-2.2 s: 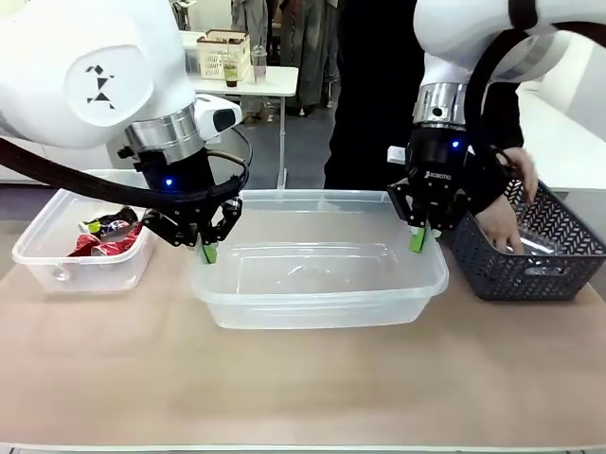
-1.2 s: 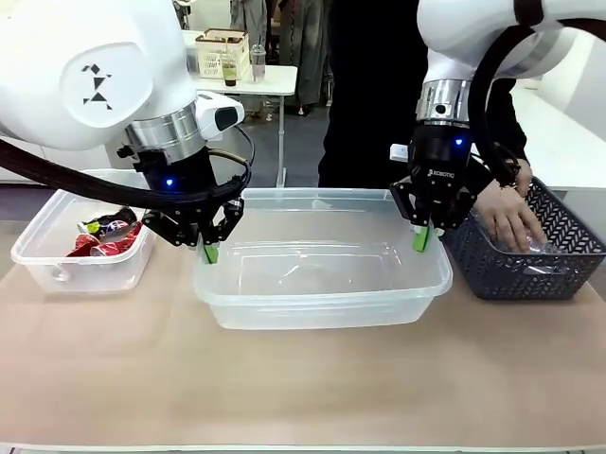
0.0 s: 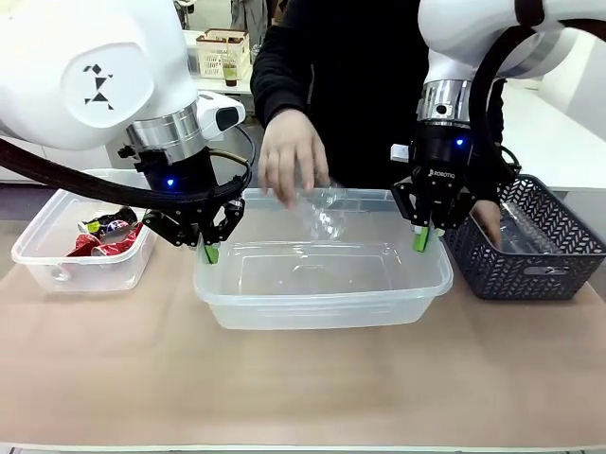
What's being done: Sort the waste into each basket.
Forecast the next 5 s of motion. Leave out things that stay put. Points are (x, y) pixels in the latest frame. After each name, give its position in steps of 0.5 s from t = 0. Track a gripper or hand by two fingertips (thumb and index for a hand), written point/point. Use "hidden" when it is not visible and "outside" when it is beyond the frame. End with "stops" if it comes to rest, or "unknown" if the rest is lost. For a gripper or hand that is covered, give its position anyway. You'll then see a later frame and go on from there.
clear plastic bin: (323, 258) (323, 258) (323, 258) (323, 258) (323, 258) (323, 258) (323, 258) (323, 258) (323, 254) (320, 227) (306, 210)
clear plastic cup: (323, 212) (277, 274) (275, 276) (274, 277) (273, 277) (269, 279) (259, 282) (257, 283) (259, 276) (265, 244) (256, 219)
water bottle with blue cap and pink label: (507, 232) (450, 128) (346, 143) (330, 213) (333, 263) (334, 258) (337, 247) (335, 243) (334, 239) (333, 216) (324, 201)
large clear plastic bottle: (521, 239) (513, 236) (515, 240) (467, 176) (385, 138) (322, 177) (338, 238) (341, 250) (340, 246) (330, 216) (319, 199)
hand on the left: (326, 184)/(309, 191) (390, 91)/(397, 122) (335, 137)/(326, 165) (347, 125)/(346, 159) (352, 116)/(337, 145) (328, 127)/(290, 137) (314, 124)/(306, 133) (277, 141)/(284, 164) (250, 152)/(261, 188) (234, 145)/(258, 192) (242, 159)/(262, 195)
hand on the right: (483, 229)/(498, 247) outside (484, 223)/(539, 236) outside outside (393, 131)/(382, 156) outside outside (386, 154)/(372, 190) (368, 155)/(357, 194) (351, 149)/(343, 189)
robot's left gripper: (214, 259)/(211, 259) (214, 259)/(211, 259) (214, 259)/(211, 259) (214, 259)/(211, 259) (214, 259)/(211, 259) (214, 259)/(211, 259) (214, 259)/(211, 259) (214, 259)/(211, 259) (214, 259)/(211, 259) (219, 229)/(217, 229) (221, 207)/(219, 207)
robot's right gripper: (423, 252)/(420, 252) (423, 252)/(420, 252) (423, 252)/(420, 252) (423, 252)/(420, 252) (423, 252)/(420, 252) (423, 252)/(420, 252) (423, 252)/(420, 252) (423, 252)/(420, 252) (423, 252)/(420, 252) (413, 226)/(410, 226) (397, 213)/(394, 213)

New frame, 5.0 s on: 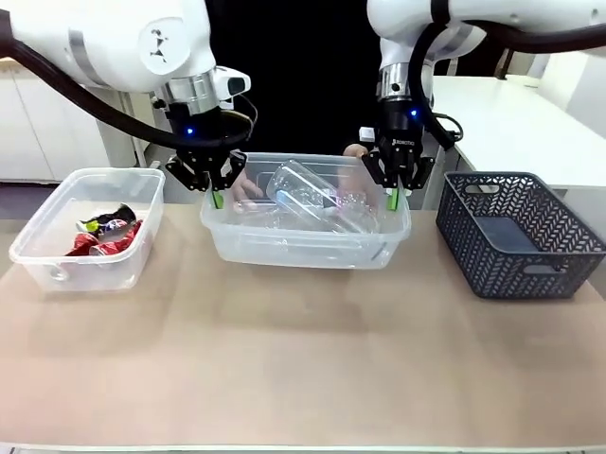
clear plastic bin: (306, 210) (309, 209) (312, 209) (315, 208) (316, 215) (313, 217) (314, 217) (310, 216) (306, 211) (271, 205) (224, 216)
clear plastic cup: (256, 219) (259, 218) (261, 218) (264, 217) (265, 224) (262, 226) (264, 225) (260, 225) (259, 218) (240, 210) (204, 212)
water bottle with blue cap and pink label: (324, 201) (326, 201) (329, 201) (331, 201) (332, 209) (329, 211) (331, 210) (326, 210) (324, 205) (289, 196) (248, 217)
large clear plastic bottle: (319, 199) (321, 197) (324, 196) (326, 195) (328, 204) (326, 206) (329, 205) (324, 205) (320, 200) (275, 192) (225, 206)
hand on the left: (242, 159)/(262, 195) (244, 159)/(264, 195) (245, 159)/(267, 196) (246, 159)/(269, 197) (241, 162)/(269, 200) (238, 163)/(267, 201) (240, 163)/(268, 201) (235, 163)/(265, 200) (240, 155)/(261, 196) (241, 151)/(240, 174) (233, 159)/(225, 172)
hand on the right: (351, 149)/(343, 189) (356, 150)/(346, 189) (361, 151)/(349, 189) (366, 151)/(352, 189) (366, 160)/(348, 193) (363, 162)/(344, 195) (364, 162)/(346, 194) (358, 162)/(340, 193) (359, 159)/(342, 192) (326, 173)/(321, 219) (280, 204)/(282, 249)
robot's left gripper: (221, 207)/(219, 207) (221, 209)/(219, 209) (221, 209)/(219, 209) (235, 201)/(218, 201) (245, 189)/(205, 189) (248, 182)/(201, 184) (250, 185)/(203, 187) (251, 184)/(204, 186) (208, 176)/(156, 176) (196, 185)/(145, 186) (169, 149)/(141, 181)
robot's right gripper: (397, 213)/(394, 213) (397, 213)/(395, 213) (397, 213)/(395, 213) (415, 191)/(398, 188) (429, 190)/(391, 180) (430, 195)/(386, 184) (430, 195)/(386, 184) (432, 194)/(388, 182) (547, 209)/(495, 188) (553, 222)/(501, 202) (544, 214)/(519, 163)

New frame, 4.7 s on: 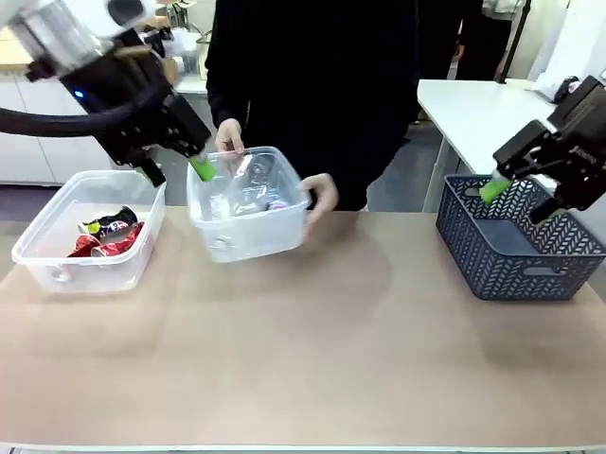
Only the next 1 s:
clear plastic bin: (248, 203) (209, 225) (201, 229)
clear plastic cup: (227, 208) (188, 214) (180, 216)
water bottle with blue cap and pink label: (265, 192) (237, 234) (231, 242)
large clear plastic bottle: (246, 189) (211, 217) (204, 222)
hand on the left: (240, 151)/(227, 161) (229, 165)/(223, 179) outside
hand on the right: (302, 184)/(306, 236) (266, 217)/(266, 258) (362, 204)/(370, 216)
robot's left gripper: (206, 179)/(161, 183) (104, 126)/(94, 182) (36, 79)/(38, 155)
robot's right gripper: (536, 222)/(488, 199) (584, 200)/(573, 130) (601, 188)/(602, 112)

